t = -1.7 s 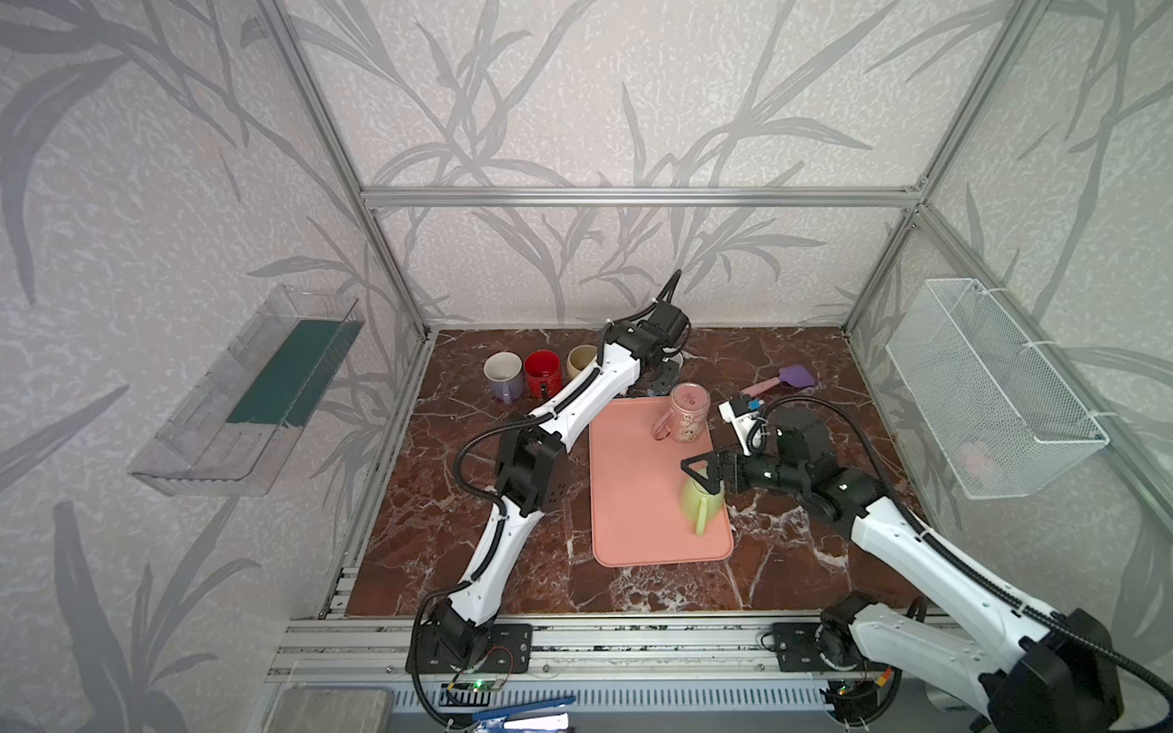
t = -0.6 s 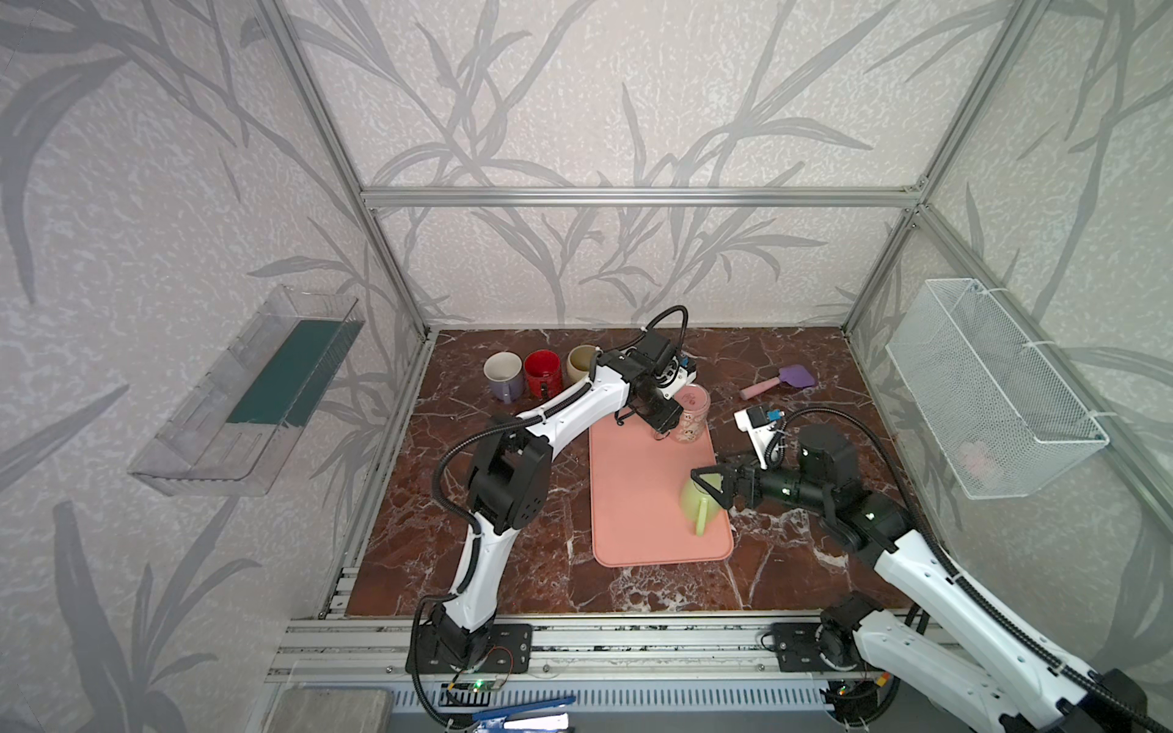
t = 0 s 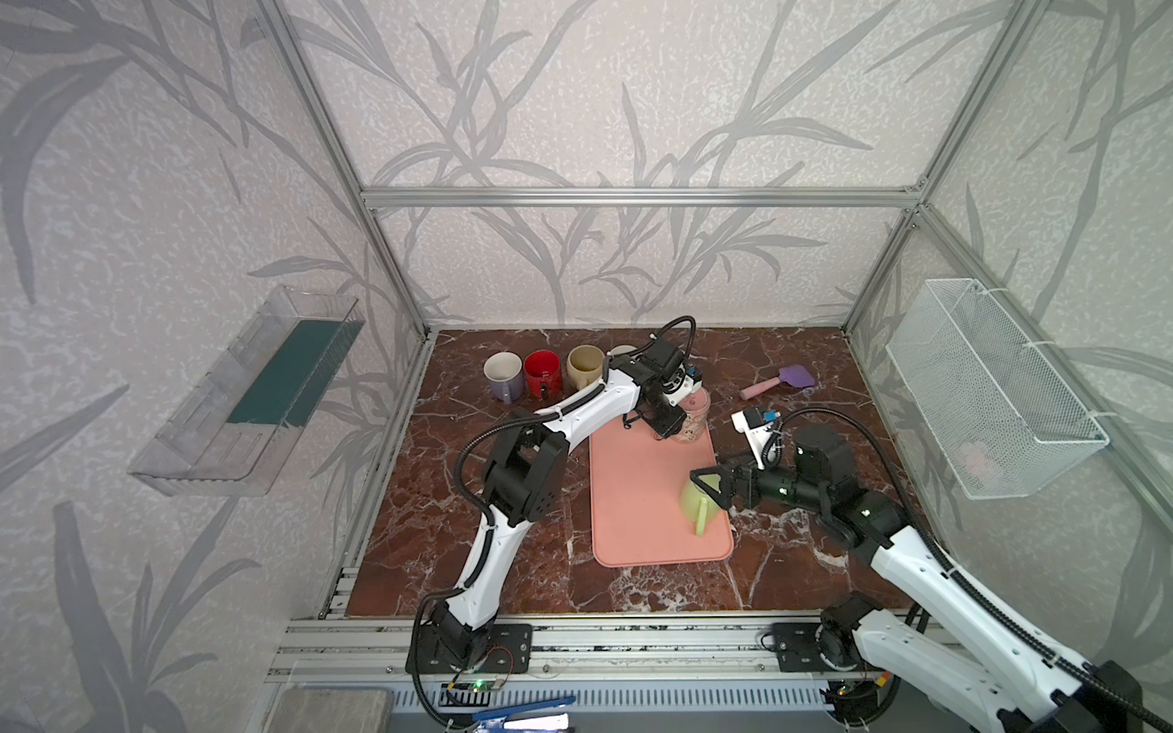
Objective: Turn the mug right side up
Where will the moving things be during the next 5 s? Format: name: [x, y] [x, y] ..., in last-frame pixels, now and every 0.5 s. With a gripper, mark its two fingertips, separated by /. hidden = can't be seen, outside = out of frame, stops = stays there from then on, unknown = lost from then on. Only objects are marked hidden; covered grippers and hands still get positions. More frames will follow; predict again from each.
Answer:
pink patterned mug: [686, 414] [687, 414] [689, 415] [691, 416] [676, 403] [655, 382] [638, 368] [625, 358] [618, 349] [609, 348] [600, 354]
robot's left gripper: [666, 418]/[680, 431] [667, 421]/[676, 429] [670, 426]/[674, 430] [671, 427]/[675, 431] [663, 432]/[667, 436] [648, 409]/[653, 412] [619, 382]/[625, 384] [618, 384]/[623, 384] [618, 386]/[621, 384] [623, 363]/[624, 361] [625, 365]/[625, 364]
robot's right gripper: [691, 475]/[718, 461] [690, 476]/[718, 461] [691, 476]/[718, 461] [691, 475]/[718, 460] [693, 476]/[719, 461] [697, 478]/[721, 461] [692, 476]/[710, 457] [680, 463]/[693, 448] [670, 455]/[681, 444] [656, 426]/[661, 422] [644, 375]/[642, 379]

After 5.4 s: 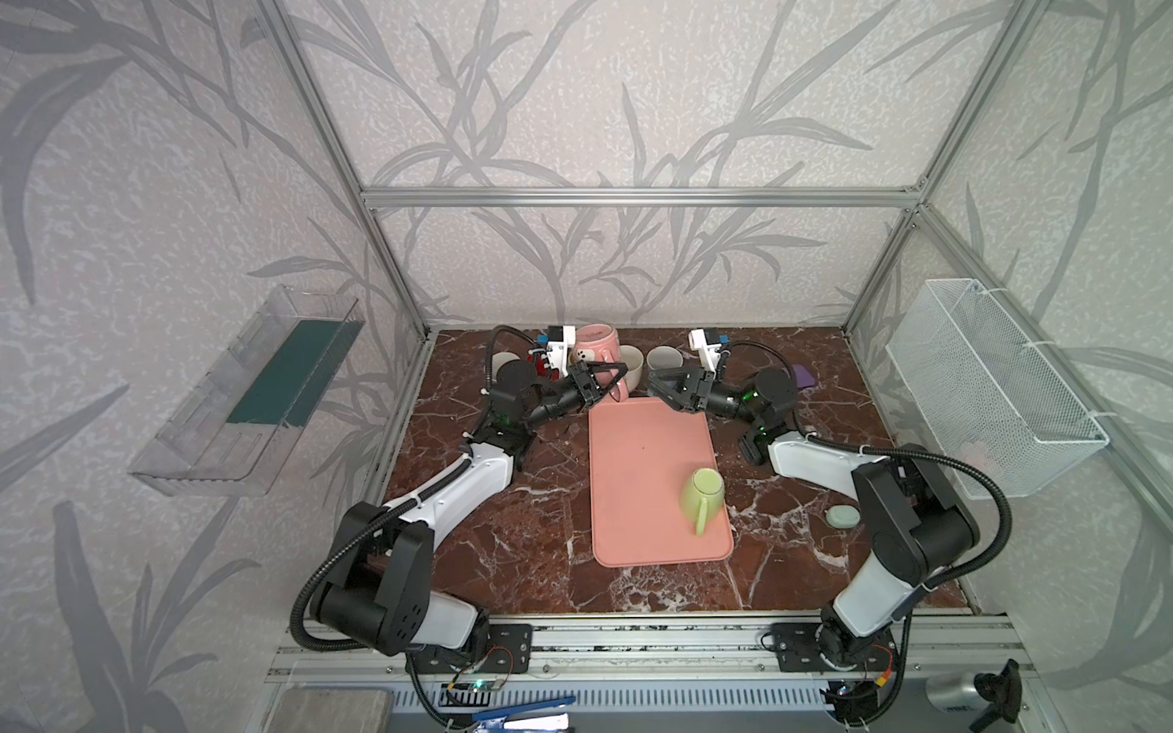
pink patterned mug: [601, 357] [634, 421] [635, 435] [633, 446] [634, 452] [634, 454] stops
robot's left gripper: [626, 368]/[626, 368] [656, 440]/[656, 440] [662, 460]/[662, 460] [648, 481]/[654, 482] [641, 476]/[650, 478] [611, 470]/[634, 474] [566, 471]/[610, 469] [536, 470]/[585, 469] [532, 465]/[582, 468] [572, 469]/[619, 484] [605, 463]/[638, 473]
robot's right gripper: [650, 373]/[646, 379] [676, 387]/[674, 391] [682, 400]/[685, 400] [680, 404]/[685, 404] [677, 413]/[691, 413] [670, 431]/[686, 428] [663, 473]/[665, 472] [646, 487]/[648, 487] [629, 492]/[630, 491] [700, 443]/[707, 443] [707, 452]/[718, 453]

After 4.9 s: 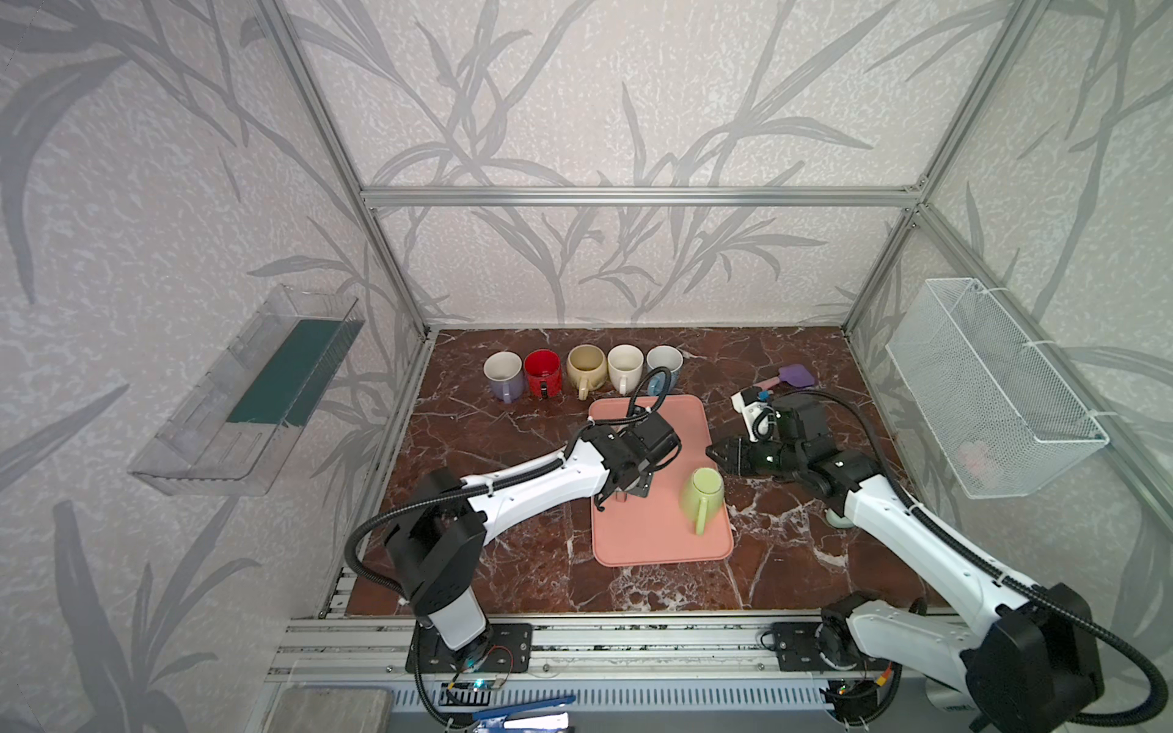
pink patterned mug: [625, 454] [625, 454] hidden hidden [632, 456] [624, 427] [613, 387] [615, 359] [617, 346] stops
robot's left gripper: [599, 464]/[636, 475] [606, 475]/[632, 482] [610, 479]/[627, 483] [618, 479]/[624, 480] [619, 479]/[625, 481] [613, 453]/[618, 454] [607, 418]/[612, 417] [616, 390]/[620, 388] [620, 374]/[623, 373] stops
robot's right gripper: [706, 451]/[717, 451] [706, 454]/[718, 454] [706, 452]/[717, 452] [706, 452]/[717, 452] [704, 452]/[715, 453] [697, 453]/[708, 453] [673, 443]/[681, 443] [658, 405]/[656, 405] [642, 386]/[636, 387] [637, 371]/[632, 373] [634, 369]/[631, 371]

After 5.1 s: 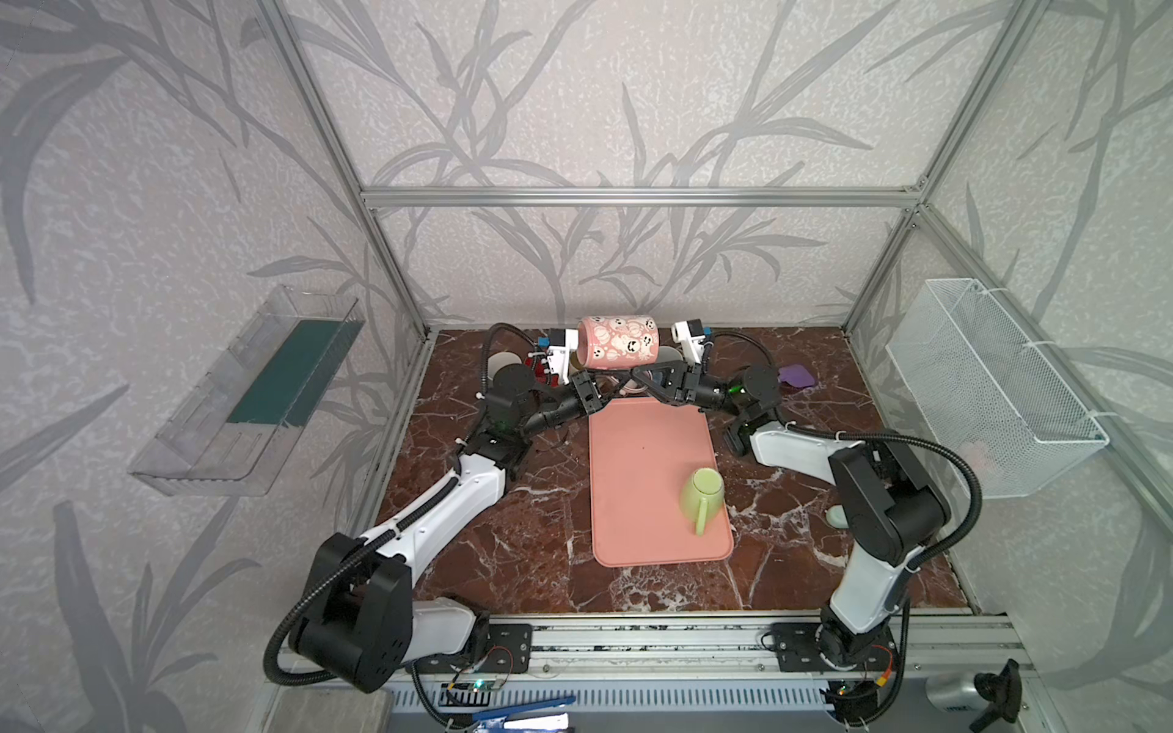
pink patterned mug: [619, 345] [623, 348] [634, 366] [653, 372] [673, 381] [694, 386] [707, 380] [713, 369] [712, 361] [704, 366] [699, 367]
robot's left gripper: [627, 377]/[629, 376] [633, 381]/[636, 380] [637, 399]/[642, 397] [631, 412]/[646, 407] [611, 418]/[641, 415] [581, 431]/[620, 434] [557, 434]/[601, 442] [548, 440]/[594, 447] stops
robot's right gripper: [634, 369]/[631, 371] [639, 371]/[637, 372] [649, 391]/[648, 393] [667, 393]/[666, 396] [686, 400]/[686, 404] [706, 406]/[708, 412] [716, 392]/[719, 397] [719, 379]/[723, 384] [726, 366]/[733, 370] [711, 373]/[719, 374] [703, 373]/[711, 372]

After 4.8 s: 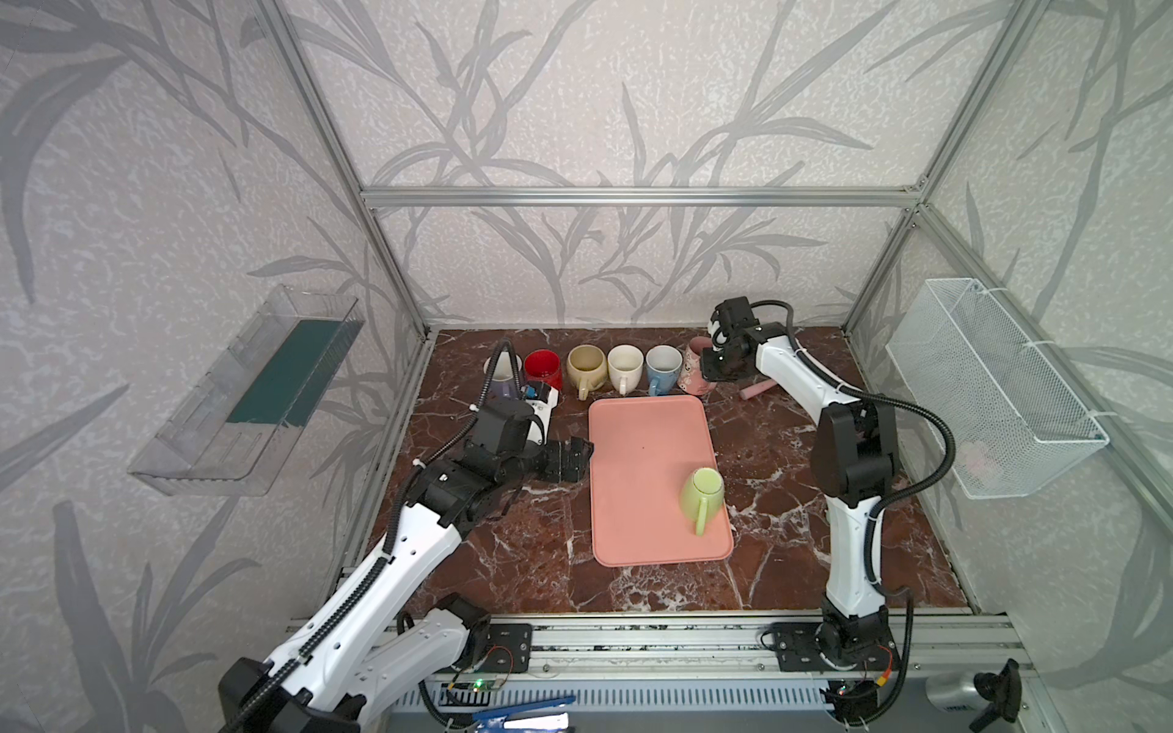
robot's left gripper: [547, 442]/[593, 449] [547, 442]/[592, 449] [546, 442]/[592, 449] [556, 451]/[601, 462] [582, 466]/[625, 486] [631, 489]/[676, 518] [664, 493]/[710, 519] [675, 496]/[713, 517] [660, 507]/[680, 517] [674, 511]/[692, 521] [672, 506]/[685, 513]
robot's right gripper: [704, 373]/[713, 373] [698, 374]/[707, 374] [692, 387]/[706, 386] [692, 388]/[720, 386] [715, 411]/[748, 410] [745, 444]/[776, 452] [756, 457]/[782, 472] stops

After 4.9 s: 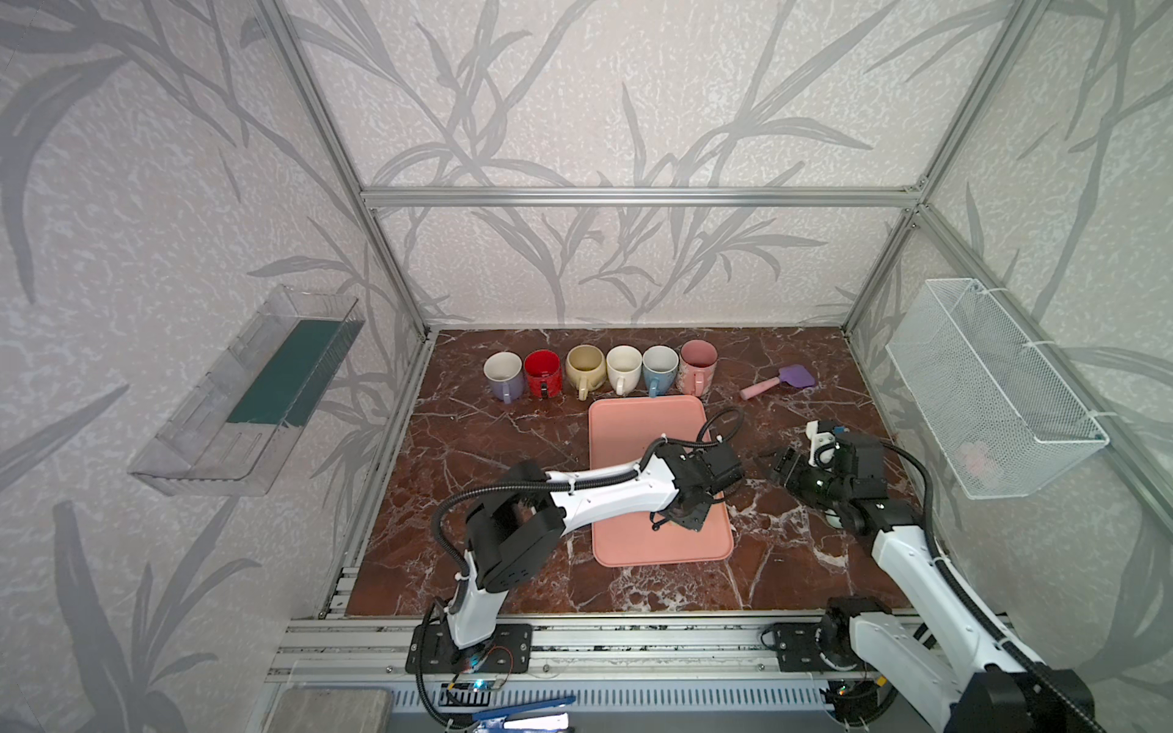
light green mug: hidden hidden hidden hidden [645, 418] [639, 393] [643, 366] [656, 358] [658, 355] [661, 356] [670, 364]
robot's left gripper: [671, 506]/[686, 513] [677, 509]/[684, 512] [676, 508]/[681, 511] [661, 484]/[665, 487] [629, 442]/[633, 444] [628, 420]/[632, 420] [637, 390]/[639, 389] [653, 383]/[656, 383] [656, 383]/[658, 382] [659, 381]/[664, 379] [635, 388]/[663, 385]
robot's right gripper: [755, 457]/[779, 474] [754, 456]/[778, 473] [752, 456]/[777, 472] [747, 453]/[768, 464] [727, 453]/[739, 452] [687, 453]/[693, 443] [676, 402]/[673, 397] [666, 390]/[662, 386] [662, 382]/[661, 382] [666, 379]/[665, 379] [676, 389]/[675, 390]

